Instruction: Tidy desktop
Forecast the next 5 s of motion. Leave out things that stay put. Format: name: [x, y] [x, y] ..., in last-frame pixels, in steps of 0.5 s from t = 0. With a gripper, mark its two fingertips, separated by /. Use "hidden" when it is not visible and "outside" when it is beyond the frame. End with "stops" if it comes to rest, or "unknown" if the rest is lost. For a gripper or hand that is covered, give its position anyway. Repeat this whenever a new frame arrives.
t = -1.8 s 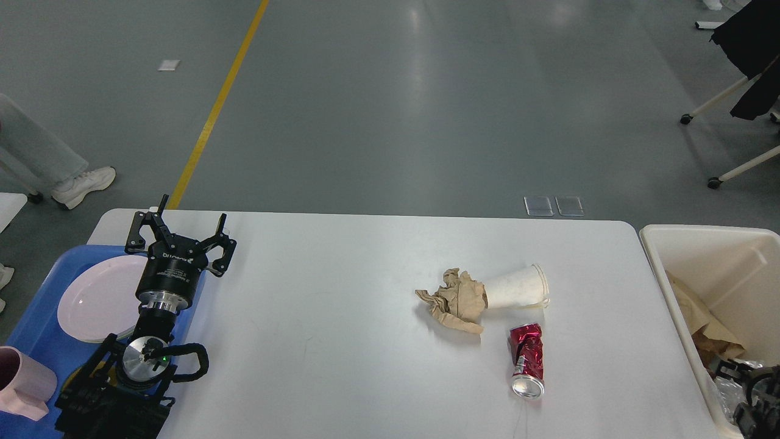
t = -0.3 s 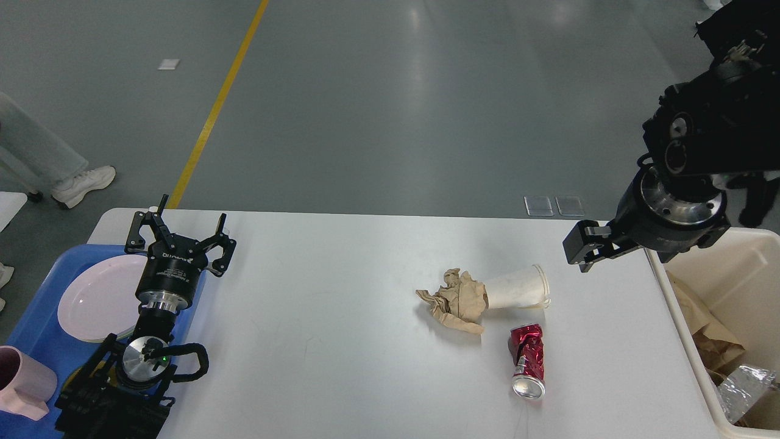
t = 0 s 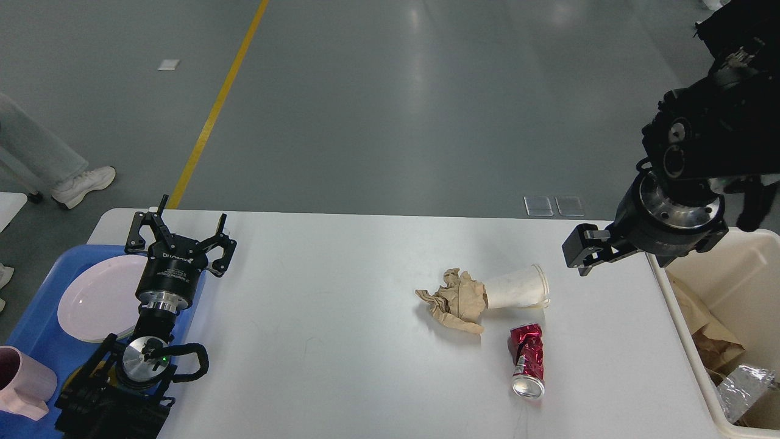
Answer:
white paper cup: [516, 289] [516, 289] [516, 289] [518, 289] [520, 292] [521, 297] [526, 299] [560, 282] [652, 285] [737, 315] [771, 358]
robot's right gripper: [577, 268]/[648, 259] [523, 248]/[572, 280] [508, 256]/[531, 299] [505, 262]/[525, 303] [516, 264]/[534, 302] [525, 286]/[525, 286] [525, 284]/[525, 284] [547, 265]/[547, 265] [634, 253]/[634, 253] [668, 284]/[668, 284] outside

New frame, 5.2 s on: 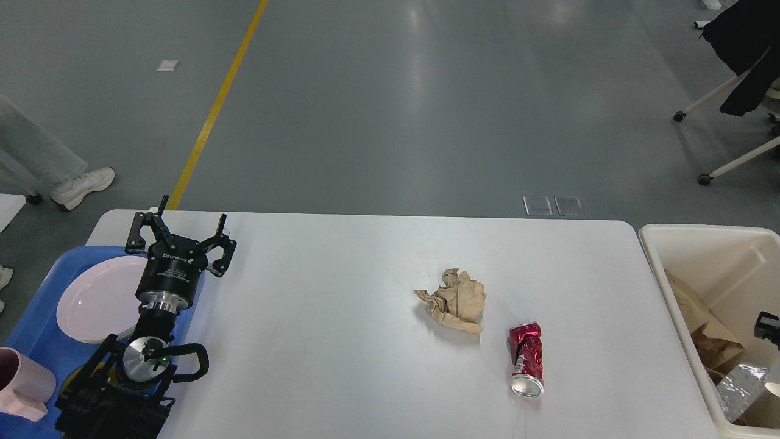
white paper cup: [776, 373] [757, 391] [748, 393] [744, 394] stops
robot's right gripper: [779, 342]/[779, 342] [753, 356]/[753, 356] [731, 343]/outside [732, 344]/outside [728, 332]/outside [709, 286]/[776, 290] [628, 302]/[698, 293] [561, 295]/[625, 288] [503, 335]/[554, 332] [491, 349]/[537, 347] [507, 362]/[554, 359]

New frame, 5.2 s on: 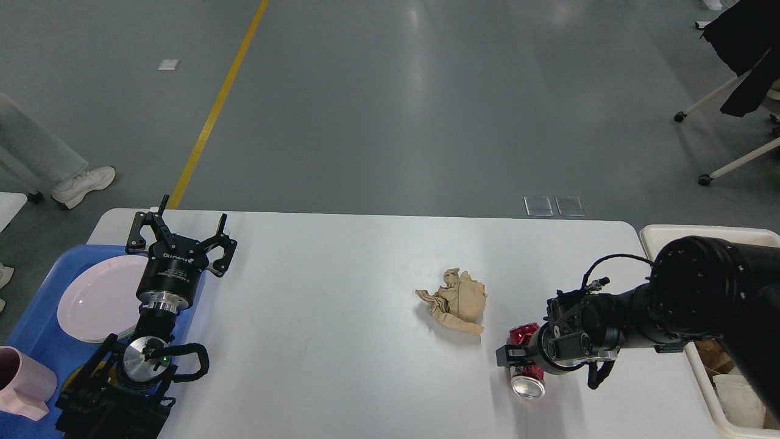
crushed red can: [526, 360] [529, 364] [536, 367] [555, 363] [585, 330] [673, 316] [758, 329] hidden [759, 373] [744, 380] [728, 387]
robot's right gripper: [507, 361]/[552, 360] [512, 358]/[540, 357] [528, 366]/[528, 366] [534, 366]/[534, 366] [560, 334]/[560, 334] [610, 305]/[610, 305] [771, 328]/[771, 328] outside [756, 361]/outside [736, 360]/outside [737, 360]/outside

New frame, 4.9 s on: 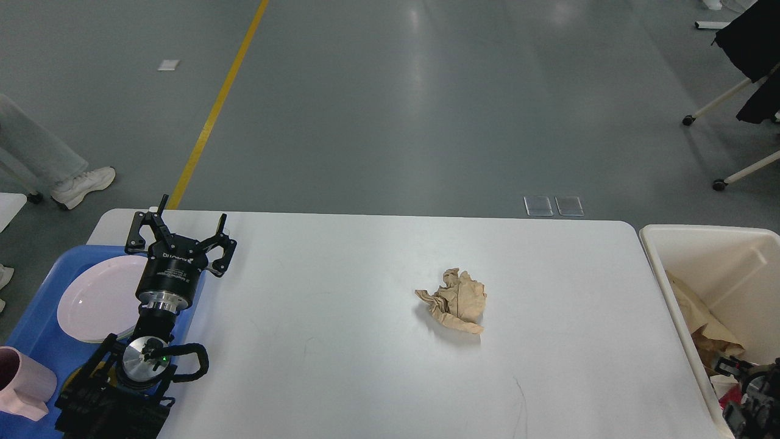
crushed red can: [731, 389] [716, 378] [713, 373] [713, 373] [713, 373] hidden hidden hidden hidden [713, 373] [713, 373]
crumpled brown paper: [455, 301] [455, 301] [455, 301] [455, 301] [455, 301] [456, 304] [458, 307] [464, 312] [473, 315] [503, 311] [601, 300]
robot's right gripper: [739, 359]/outside [745, 312]/outside [630, 261]/[698, 252] [562, 277]/[632, 267] [496, 240]/[552, 243] [441, 275]/[486, 279] [434, 291]/[477, 296] [453, 305]/[463, 306] [461, 311]/[461, 311] [485, 301]/[485, 301] [545, 279]/[545, 279]

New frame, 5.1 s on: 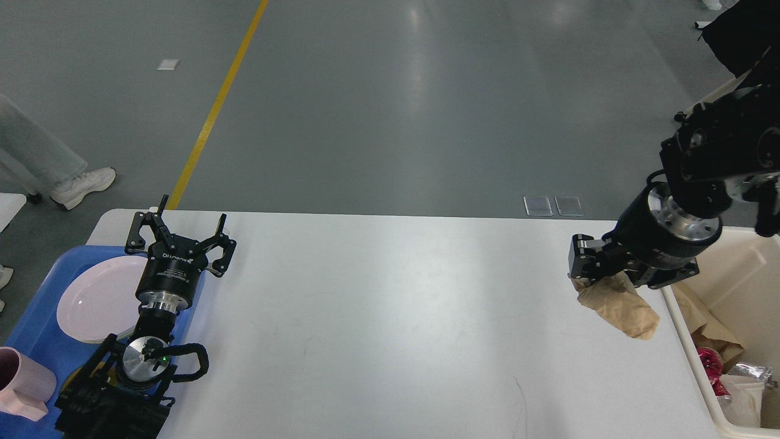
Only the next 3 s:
crumpled brown paper: [617, 299] [699, 296] [770, 337] [747, 379] [750, 379] [746, 376] [746, 373]
robot's right gripper: [558, 283]/[558, 283] [669, 276]/[669, 276] outside [746, 374]/[746, 374] [735, 348]/outside [741, 339]/outside [752, 259]/[753, 305]

